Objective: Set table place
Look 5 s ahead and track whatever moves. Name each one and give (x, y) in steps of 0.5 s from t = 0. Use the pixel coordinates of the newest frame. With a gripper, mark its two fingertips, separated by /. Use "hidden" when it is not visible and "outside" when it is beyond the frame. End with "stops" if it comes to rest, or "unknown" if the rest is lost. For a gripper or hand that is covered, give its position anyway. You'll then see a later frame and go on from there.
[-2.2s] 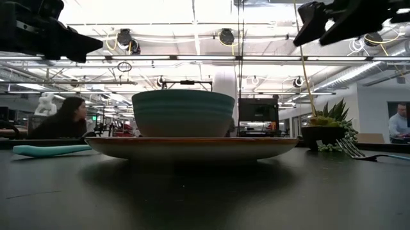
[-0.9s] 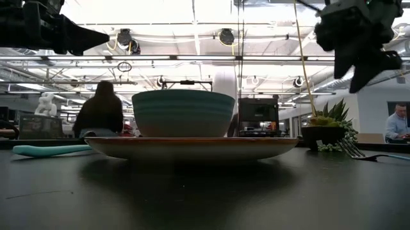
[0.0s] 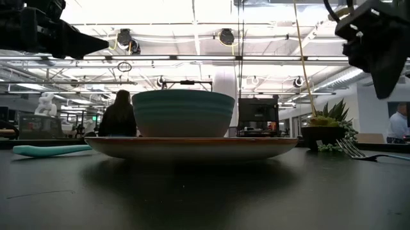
fork with blue handle: (386, 155) (386, 155) (386, 155) (386, 155) (386, 155) (385, 155) (376, 134) (363, 103) (351, 86) (346, 81) (334, 78)
right gripper: (381, 98)/(409, 112) (380, 126)/(409, 136) (373, 145)/(409, 155) (376, 154)/(408, 162) (386, 159)/(407, 164) (393, 162)/(404, 164) (380, 140)/(387, 141) (356, 109)/(362, 111) (338, 94)/(342, 96) (329, 89)/(333, 92) (312, 88)/(316, 90)

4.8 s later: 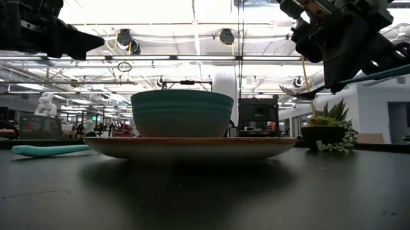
fork with blue handle: (347, 82) (314, 73) (297, 78) (295, 87) (293, 96) (275, 104) (267, 107) (259, 120) (255, 126) (254, 125) (251, 124)
right gripper: (330, 90)/(334, 93) (285, 84)/(289, 86) (270, 87)/(275, 90) (268, 95)/(273, 97) (267, 102)/(271, 105) (254, 106)/(258, 108) (249, 106)/(252, 108) (241, 116)/(245, 118) (236, 122)/(240, 124) stops

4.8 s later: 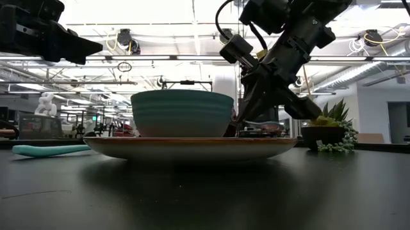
fork with blue handle: (252, 125) (248, 122) (255, 128) (261, 133) (262, 136) (257, 140) stops
right gripper: (236, 121)/(240, 123) (232, 118)/(236, 120) (238, 127)/(242, 128) (244, 135)/(249, 136) (244, 137)/(248, 139) (237, 139)/(241, 141) (235, 140)/(239, 142) stops

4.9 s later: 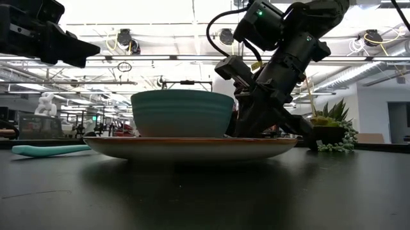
right gripper: (233, 140)/(238, 142) (233, 140)/(238, 142) (234, 140)/(239, 142) (236, 141)/(246, 142) (236, 141)/(247, 142) (235, 141)/(247, 142) (236, 140)/(249, 142) (245, 140)/(257, 141) (239, 118)/(248, 120) (233, 97)/(239, 98) (233, 77)/(236, 79)

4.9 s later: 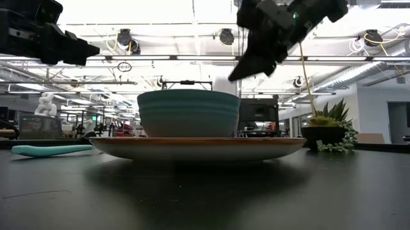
left gripper: (100, 52)/(99, 49) (101, 52)/(100, 48) (102, 51)/(102, 48) (103, 52)/(102, 48) (103, 55)/(102, 51) (104, 53)/(103, 50) (104, 42)/(102, 37) (104, 26)/(101, 18) (105, 20)/(102, 9) (112, 55)/(110, 42) (107, 82)/(112, 73)
right gripper: (229, 79)/(231, 81) (252, 66)/(255, 69) (276, 54)/(278, 57) (296, 45)/(298, 49) (301, 52)/(302, 56) (306, 43)/(310, 62) (308, 41)/(313, 70) (308, 43)/(314, 73) (307, 45)/(314, 75) stops

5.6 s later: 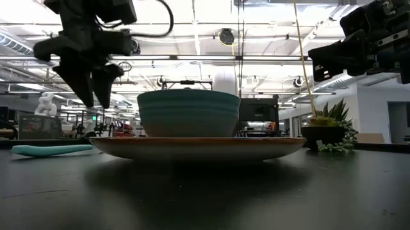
left gripper: (90, 107)/(106, 109) (92, 110)/(119, 105) (68, 134)/(98, 130) (81, 134)/(108, 125) (85, 131)/(113, 120) (82, 135)/(111, 124) (76, 146)/(105, 137) (71, 154)/(99, 147) (72, 154)/(94, 148) (73, 154)/(90, 150) (73, 155)/(86, 151)
right gripper: (308, 52)/(315, 80) (308, 55)/(315, 82) (308, 55)/(315, 82) (303, 58)/(315, 83) stops

